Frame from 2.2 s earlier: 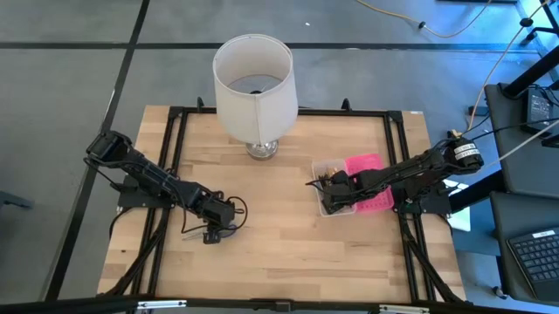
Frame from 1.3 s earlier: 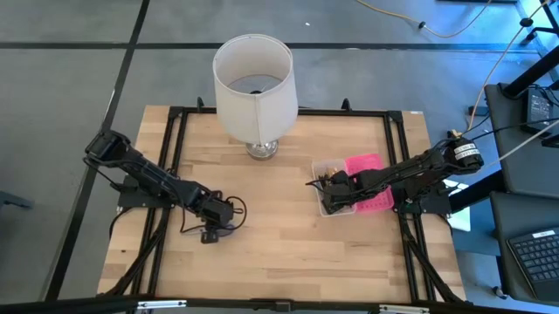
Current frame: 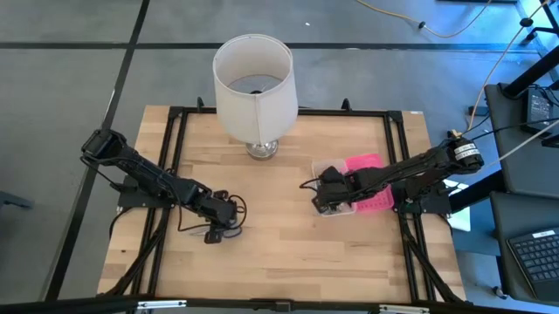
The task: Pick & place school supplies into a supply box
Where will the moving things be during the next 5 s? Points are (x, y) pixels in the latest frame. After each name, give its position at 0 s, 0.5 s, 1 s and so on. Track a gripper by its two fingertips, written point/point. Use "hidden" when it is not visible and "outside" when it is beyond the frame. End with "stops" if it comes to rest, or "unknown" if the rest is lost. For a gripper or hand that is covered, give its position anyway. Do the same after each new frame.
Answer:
blue-handled scissors: (220, 231) (239, 235) (248, 235) (250, 235) (250, 237) (251, 238) (251, 239) (255, 238) (275, 231) (297, 220) (328, 197)
robot's left gripper: (230, 225)/(230, 226) (254, 230)/(254, 231) (257, 234)/(257, 234) (260, 231)/(259, 231) (258, 234)/(258, 235) (259, 234)/(259, 235) (260, 234)/(259, 235) (260, 234)/(258, 236) (260, 229)/(256, 234) (258, 221)/(255, 227) (258, 221)/(255, 227)
robot's right gripper: (322, 195)/(330, 189) (287, 214)/(288, 204) (285, 226)/(282, 215) (273, 233)/(268, 223) (267, 243)/(261, 234) (265, 245)/(262, 241) (264, 243)/(261, 239) (263, 242)/(262, 240) (268, 246)/(266, 244) (300, 222)/(300, 219) (337, 197)/(337, 195)

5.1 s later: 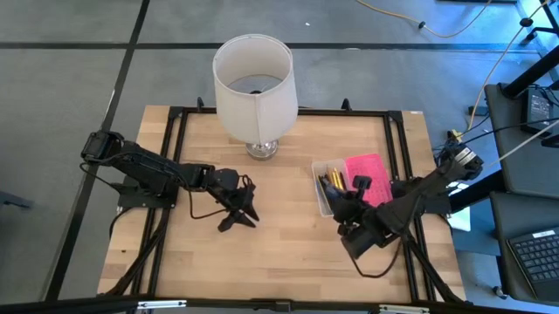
blue-handled scissors: (334, 193) (330, 192) (327, 190) (323, 194) (320, 197) (318, 197) (313, 199) (300, 201) (295, 201) stops
clear supply box with pink lid: (353, 185) (346, 184) (339, 183) (337, 182) (336, 182) (336, 182) (332, 183) (321, 187) (315, 189) stops
robot's left gripper: (259, 221)/(256, 226) (262, 214)/(260, 219) (263, 214)/(261, 220) (262, 217)/(260, 223) (262, 217)/(260, 223) (264, 209)/(264, 213) (264, 210)/(264, 213) (273, 214)/(273, 214) (275, 198)/(275, 198) stops
robot's right gripper: (337, 196)/(338, 194) (340, 193)/(340, 191) (336, 198)/(337, 196) (336, 206)/(337, 201) (336, 203)/(338, 197) (347, 183)/(352, 180) (341, 188)/(345, 185) (323, 193)/(328, 189) (316, 195)/(320, 191) (354, 177)/(359, 174) (354, 180)/(358, 178)

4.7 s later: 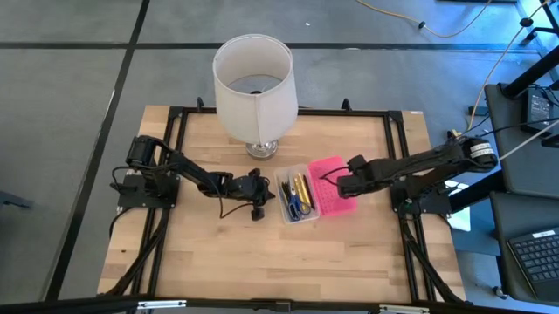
blue-handled scissors: (296, 201) (295, 201) (292, 203) (289, 203) (289, 203) (288, 203) (290, 203) (302, 213) (301, 213) stops
clear supply box with pink lid: (315, 189) (315, 189) (311, 190) (307, 189) (307, 188) (305, 188) (303, 191) (316, 204) stops
robot's right gripper: (357, 180)/(362, 177) (352, 179)/(356, 177) (344, 182)/(347, 180) (338, 179)/(342, 177) (335, 178)/(338, 176) (329, 177)/(332, 176) (319, 182)/(322, 180) (314, 182)/(317, 180) (356, 187)/(360, 185) (369, 208)/(372, 205) (354, 216)/(362, 205)

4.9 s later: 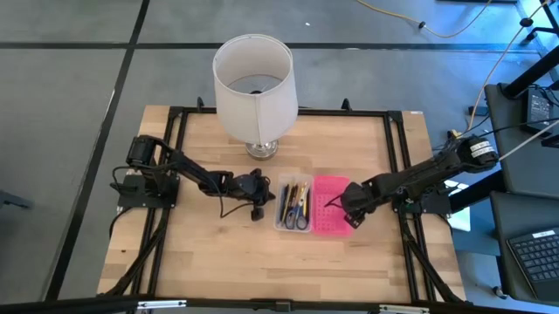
blue-handled scissors: (298, 213) (296, 209) (294, 205) (293, 202) hidden hidden hidden hidden hidden hidden hidden
clear supply box with pink lid: (314, 205) (310, 202) (307, 199) (303, 197) (299, 196) (298, 198) (299, 199) (297, 199) (298, 198) stops
robot's left gripper: (276, 198)/(276, 198) (280, 199)/(280, 199) (282, 200)/(282, 200) (281, 201)/(281, 201) (281, 202)/(281, 202) (278, 207)/(278, 207) (261, 204)/(261, 204) stops
robot's right gripper: (354, 216)/(362, 207) (345, 212)/(352, 199) (340, 212)/(346, 199) (326, 209)/(332, 194) (308, 200)/(313, 184) (304, 204)/(308, 188) (301, 205)/(303, 188) (299, 203)/(299, 188) (299, 202)/(302, 188) (302, 199)/(307, 185) (300, 196)/(306, 183)

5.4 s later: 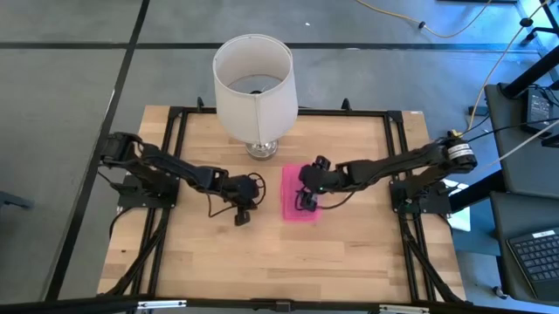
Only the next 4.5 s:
robot's left gripper: (257, 208)/(257, 208) (256, 201)/(256, 201) (232, 183)/(232, 183) (218, 172)/(218, 172) (218, 164)/(218, 164) stops
robot's right gripper: (296, 192)/(302, 177) (307, 209)/(307, 192) (334, 201)/(331, 185) (357, 196)/(351, 180) (360, 191)/(356, 175) (360, 192)/(355, 175) (355, 194)/(350, 177) stops

